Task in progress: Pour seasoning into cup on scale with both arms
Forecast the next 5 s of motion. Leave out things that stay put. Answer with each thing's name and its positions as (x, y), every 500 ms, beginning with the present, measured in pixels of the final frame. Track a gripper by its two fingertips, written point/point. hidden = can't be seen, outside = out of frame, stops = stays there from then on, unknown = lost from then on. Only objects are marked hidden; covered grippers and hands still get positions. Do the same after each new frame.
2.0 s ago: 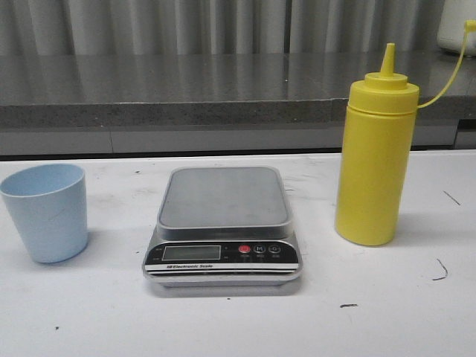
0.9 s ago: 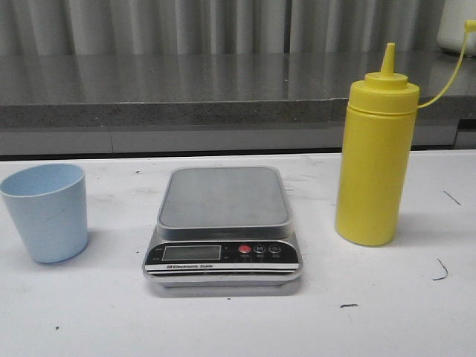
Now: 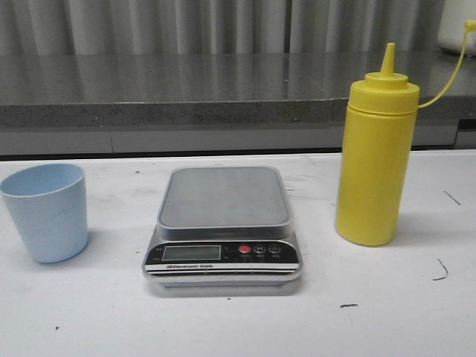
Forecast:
light blue plastic cup: (48, 212) (48, 212) (48, 212) (48, 212) (48, 212) (48, 212) (51, 199) (133, 102) (204, 128) (216, 149) (213, 153)
robot's left gripper: outside outside outside outside outside/(2, 144) (1, 196)/(36, 198) (19, 185)/(22, 185) (91, 77)/(92, 77) (189, 109)/(191, 109) (188, 127)/(201, 128) (177, 71)/(205, 71)

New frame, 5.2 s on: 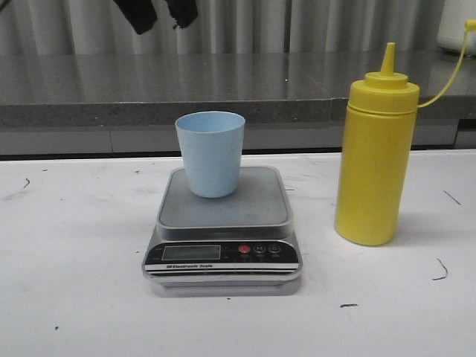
yellow squeeze bottle: (376, 156) (376, 156) (376, 156) (376, 156) (376, 156) (376, 156) (376, 156) (376, 156) (375, 141) (373, 103) (371, 64)
robot's left gripper: (148, 22)/(179, 19) outside outside stops
robot's right gripper: outside outside outside outside outside outside (408, 170)/(464, 162) (369, 166)/(421, 164) (341, 158)/(389, 155) (341, 151)/(381, 150) (336, 84)/(370, 65)

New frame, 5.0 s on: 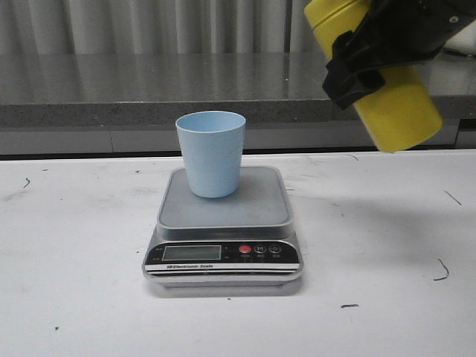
yellow squeeze bottle: (371, 62) (353, 60) (339, 78) (330, 45) (325, 37) (357, 47) (413, 61) (410, 92) (393, 116) (383, 129) (381, 142)
robot's right gripper: (337, 82)/(370, 63) (331, 100)/(342, 60) (330, 106)/(330, 65) (327, 65)/(315, 23) (319, 54)/(305, 12) (336, 66)/(359, 28) (373, 72)/(412, 54) (384, 109)/(418, 101) (357, 119)/(389, 113) (346, 142)/(376, 136) (344, 138)/(378, 131)

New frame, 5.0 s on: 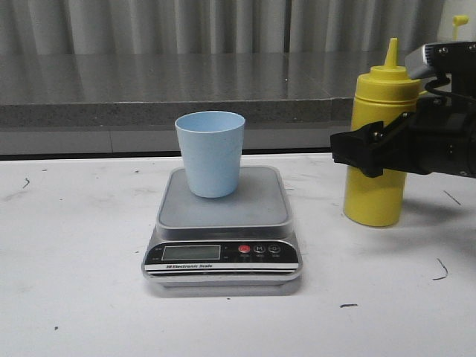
robot's right gripper: (344, 138)/(378, 131) (357, 158)/(393, 150) (413, 180)/(460, 168) outside outside stops

